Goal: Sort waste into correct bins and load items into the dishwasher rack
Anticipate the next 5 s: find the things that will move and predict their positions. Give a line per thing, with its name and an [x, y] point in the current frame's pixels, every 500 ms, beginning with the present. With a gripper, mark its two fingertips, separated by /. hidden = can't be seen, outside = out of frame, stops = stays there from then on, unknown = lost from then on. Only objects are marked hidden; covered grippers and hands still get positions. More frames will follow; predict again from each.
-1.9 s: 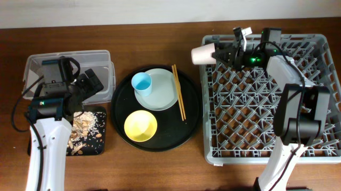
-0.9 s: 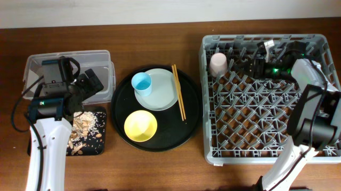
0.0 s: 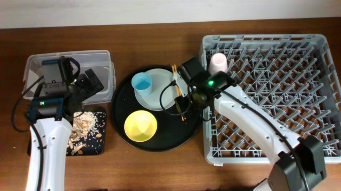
wooden chopstick: [178, 93] [178, 93] [178, 93] [178, 93] [178, 93] [178, 93] [178, 93] [172, 87] [190, 89] [219, 97] [220, 102]
robot's right gripper: [178, 110]/[185, 107] [181, 117]/[188, 114] [180, 115]/[186, 111] [186, 113]/[193, 111] [187, 117]/[193, 115] [184, 116]/[190, 113] [179, 115]/[186, 111] [177, 113]/[182, 111] [208, 108]/[208, 108] [222, 117]/[222, 117] [222, 122]/[222, 122]

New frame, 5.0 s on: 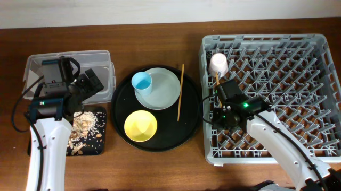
wooden chopstick: [220, 102] [219, 106] [218, 111] [217, 115] stops
wooden chopstick: [181, 92] [180, 92] [180, 92] [180, 92] [180, 92] [180, 92] [197, 92] [216, 107] [216, 110] stops
robot's right gripper: [222, 122]/[222, 122] [215, 129]/[222, 130] [183, 101]/[189, 100] [180, 106]/[186, 105] [179, 104]/[184, 104] [180, 106]/[180, 106] [214, 105]/[215, 105] [213, 112]/[217, 111] [194, 111]/[199, 109] [171, 122]/[176, 120] [170, 129]/[175, 126]

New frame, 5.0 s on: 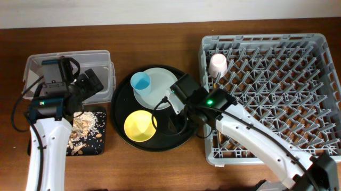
yellow bowl: [141, 126] [141, 126] [141, 126] [141, 126] [141, 126] [141, 126] [140, 126] [141, 124] [149, 119] [206, 78] [241, 64]
robot's right gripper: [170, 129]/[175, 126] [177, 133]/[183, 129] [180, 134]/[186, 131] [174, 117]/[188, 111] [161, 116]/[171, 109] [158, 120]/[163, 113] [134, 139]/[136, 129] [133, 140]/[135, 133] [144, 133]/[144, 133] [215, 71]/[215, 71] [253, 63]/[253, 63]

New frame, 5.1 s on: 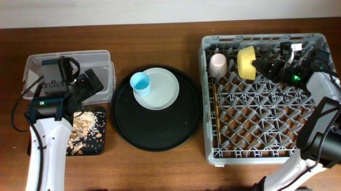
yellow bowl: [247, 63] [238, 62] [249, 67] [249, 67] [249, 67] [249, 67] [256, 68] [259, 69] stops
robot's right gripper: [253, 63]/[253, 63] [245, 60]/[245, 60] [267, 60]/[266, 63] [245, 74]/[249, 75] [235, 94]/[236, 94] [247, 87]/[247, 87] [251, 85]/[257, 86] [210, 105]/[217, 102] [152, 100]/[163, 91] [131, 87]/[138, 78] [135, 94]/[138, 90]

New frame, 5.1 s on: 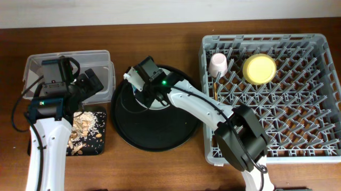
blue cup: [141, 84] [171, 86] [202, 88] [226, 90] [219, 91] [210, 83] [218, 85] hidden hidden [220, 90] [220, 90]
robot's right gripper: [138, 94]/[141, 90] [149, 89]/[149, 89] [229, 80]/[229, 80] [228, 88]/[228, 88] [229, 87]/[229, 87] [216, 83]/[216, 83] [230, 93]/[230, 93] [231, 94]/[233, 94] [171, 114]/[176, 112] [177, 86]/[185, 84] [174, 85]/[181, 83]

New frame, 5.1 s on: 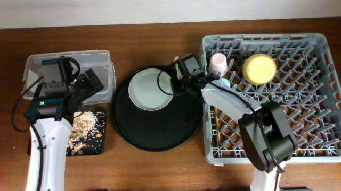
pale grey plate: [151, 89] [189, 83] [228, 77] [250, 73] hidden hidden hidden hidden [246, 82] stops
robot's right gripper: [172, 84]/[179, 82] [170, 92]/[170, 92] [268, 59]/[268, 59] [255, 66]/[261, 62] [223, 70]/[253, 59] [212, 77]/[240, 64] [212, 77]/[240, 64] [208, 75]/[236, 61] [239, 115]/[272, 106] [224, 122]/[250, 113] [224, 122]/[250, 113]

